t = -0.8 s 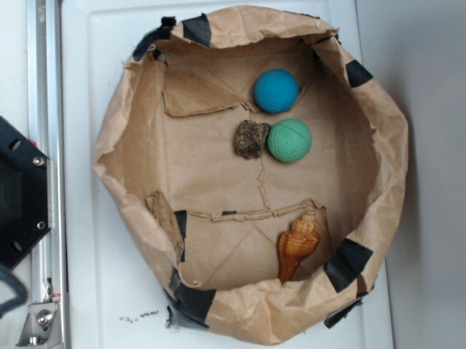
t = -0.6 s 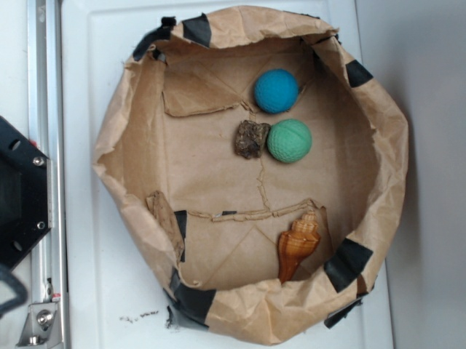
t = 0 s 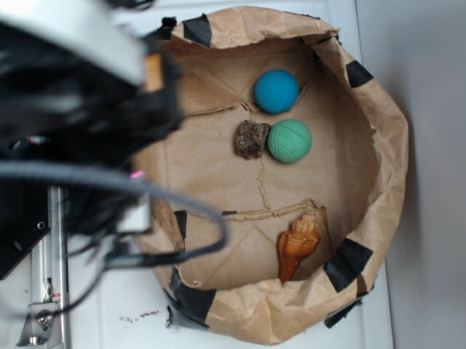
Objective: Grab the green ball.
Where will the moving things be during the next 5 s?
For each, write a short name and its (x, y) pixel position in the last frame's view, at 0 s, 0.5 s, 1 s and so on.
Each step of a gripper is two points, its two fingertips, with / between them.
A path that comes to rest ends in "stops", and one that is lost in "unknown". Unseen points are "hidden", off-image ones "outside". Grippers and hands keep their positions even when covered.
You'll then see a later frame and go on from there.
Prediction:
black robot gripper: (131, 207)/(131, 124) (297, 156)/(304, 84) (339, 179)/(359, 109) (321, 193)/(345, 124) (273, 207)/(275, 120) (278, 206)/(281, 123) (282, 204)/(287, 126) (284, 195)/(291, 124) (284, 182)/(294, 118) (284, 168)/(297, 112) (282, 160)/(294, 109)

